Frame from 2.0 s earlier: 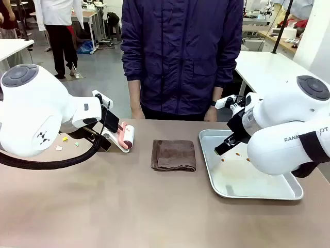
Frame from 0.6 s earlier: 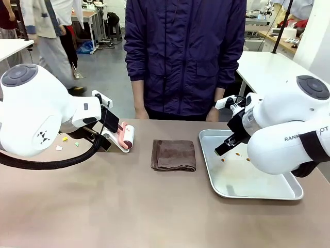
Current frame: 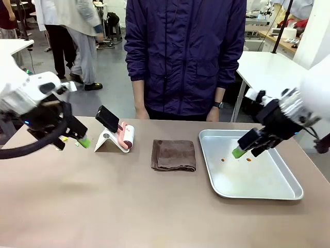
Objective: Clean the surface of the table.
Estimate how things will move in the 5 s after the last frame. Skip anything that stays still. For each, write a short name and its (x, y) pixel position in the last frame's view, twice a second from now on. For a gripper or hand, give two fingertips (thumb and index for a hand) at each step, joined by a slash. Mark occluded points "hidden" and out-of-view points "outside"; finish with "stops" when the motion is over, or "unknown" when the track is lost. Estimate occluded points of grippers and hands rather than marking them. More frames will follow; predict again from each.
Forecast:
robot's left gripper: (88, 145)/(65, 148) (32, 105)/(26, 124) outside outside outside outside (33, 90)/(23, 107) (79, 102)/(65, 113) (99, 109)/(83, 118) (99, 109)/(84, 118) (104, 106)/(89, 117)
robot's right gripper: (253, 155)/(235, 154) (275, 151)/(270, 133) outside outside outside outside (303, 119)/(293, 102) (224, 133)/(205, 127) (209, 154)/(186, 148) (207, 154)/(184, 148) (196, 148)/(173, 141)

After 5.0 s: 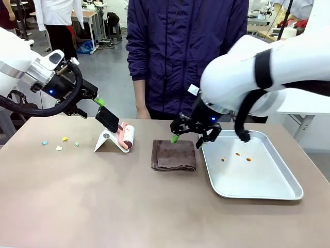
pink lint roller with black handle: (117, 128) (117, 128) (117, 128) (117, 128) (117, 128) (117, 128) (117, 128) (118, 127) (101, 119) (75, 106) (48, 94)
brown cloth: (174, 156) (174, 156) (174, 156) (174, 156) (174, 156) (174, 156) (175, 155) (175, 155) (183, 153) (195, 150) (208, 147)
hand on the right: outside (206, 125)/(209, 130) outside outside outside outside outside outside outside outside (199, 121)/(201, 128)
robot's left gripper: (104, 106)/(89, 117) (109, 108)/(94, 120) (112, 112)/(97, 124) (111, 112)/(96, 124) (111, 111)/(97, 124) (109, 117)/(105, 121) (108, 118)/(107, 118) (110, 116)/(106, 119) (111, 112)/(108, 115) (103, 87)/(102, 92) (40, 75)/(43, 82)
robot's right gripper: (196, 148)/(173, 141) (190, 148)/(166, 144) (193, 153)/(170, 150) (195, 155)/(173, 152) (196, 157)/(174, 153) (188, 158)/(180, 157) (182, 156)/(182, 155) (182, 155)/(180, 155) (180, 152)/(178, 151) (169, 124)/(167, 123) (192, 127)/(191, 125)

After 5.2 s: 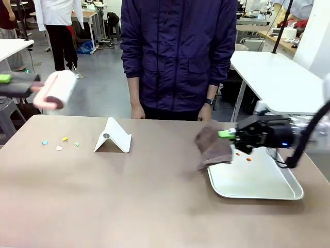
pink lint roller with black handle: (37, 88) (15, 125) (3, 138) (3, 136) (4, 138) (4, 138) (4, 138) (3, 136) (2, 134) (3, 132) (8, 135)
brown cloth: (213, 146) (266, 138) (285, 146) stops
hand on the left: (144, 121)/(140, 127) (144, 121)/(141, 127) (145, 121)/(141, 127) (145, 121)/(141, 127) (145, 121)/(141, 127) (134, 103)/(128, 107) (109, 96)/(89, 99) (103, 97)/(81, 100) stops
robot's left gripper: (9, 80)/(13, 87) outside outside outside outside outside outside outside outside outside outside
robot's right gripper: (218, 137)/(219, 134) (276, 132)/(277, 129) (293, 139)/(294, 137) stops

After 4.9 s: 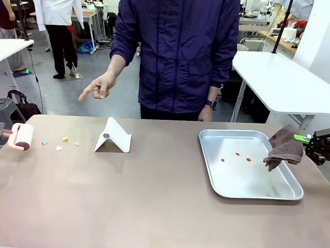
pink lint roller with black handle: (7, 134) (12, 138) (18, 137) (36, 136) (56, 134) (61, 131) (38, 117) (2, 97) (2, 144) (3, 149) (3, 149)
blue paper scrap: (45, 143) (45, 143) (45, 143) (58, 133) hidden hidden hidden hidden hidden (1, 148) (1, 148)
yellow paper scrap: (65, 139) (65, 139) (65, 139) hidden (80, 129) (76, 127) hidden hidden hidden hidden hidden
hand on the left: (102, 98)/(80, 100) (105, 100)/(84, 104) (115, 103)/(103, 108) (128, 118)/(126, 123) (127, 130)/(124, 135) (126, 134)/(123, 140) (129, 130)/(126, 136) (136, 124)/(132, 130) (154, 123)/(151, 130) stops
hand on the right: (199, 122)/(202, 129) (197, 122)/(200, 128) (193, 122)/(195, 128) (191, 123)/(194, 129) (194, 128)/(196, 134) (197, 129)/(200, 135) (198, 128)/(200, 133) (197, 127)/(199, 133) (207, 125)/(210, 131) stops
robot's left gripper: outside outside outside (19, 129)/(18, 133) (45, 129)/(44, 133) (49, 128)/(48, 133) (15, 99)/(17, 105) outside outside outside outside

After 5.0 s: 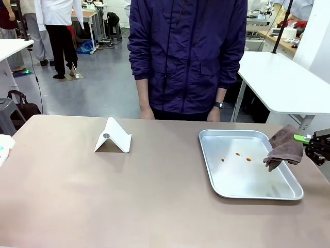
brown cloth: (285, 147) (285, 147) (276, 148) (268, 150) (259, 152) (242, 156) (226, 159) (217, 161) (221, 160) (243, 156) (254, 156)
robot's right gripper: (292, 140)/(293, 138) (292, 141)/(293, 138) (281, 135)/(281, 133) (277, 140)/(276, 138) (260, 149)/(259, 148) (242, 155)/(241, 154) (225, 157)/(224, 156) (209, 159)/(208, 158) (216, 159)/(215, 158) (238, 155)/(236, 154) (251, 156)/(250, 155)

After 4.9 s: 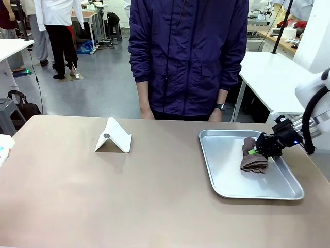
pink lint roller with black handle: (3, 149) (3, 149) (3, 149) (3, 149) (3, 149) (3, 149) (3, 149) (6, 156) (19, 157) (65, 129) (94, 114)
brown cloth: (254, 157) (253, 153) (267, 134) (278, 140) (282, 142) (282, 142) (282, 142) (265, 139) (238, 134) (193, 128) (171, 138)
blue paper scrap: (1, 148) (1, 148) (1, 148) (1, 148) (1, 148) (1, 148) (1, 148) (12, 153) (36, 153) (98, 128) (118, 113)
yellow paper scrap: hidden hidden hidden hidden hidden hidden hidden hidden hidden (85, 125) (110, 112)
robot's left gripper: outside outside outside outside outside outside outside outside outside (50, 111)/(49, 118) (83, 108)/(80, 113)
robot's right gripper: (250, 156)/(249, 155) (251, 147)/(250, 146) (267, 126)/(269, 124) (288, 133)/(290, 131) (287, 134)/(289, 132) (287, 134)/(289, 132) (287, 134)/(289, 132) (284, 134)/(286, 132) (238, 125)/(239, 123) (188, 120)/(189, 118) (169, 134)/(168, 132)

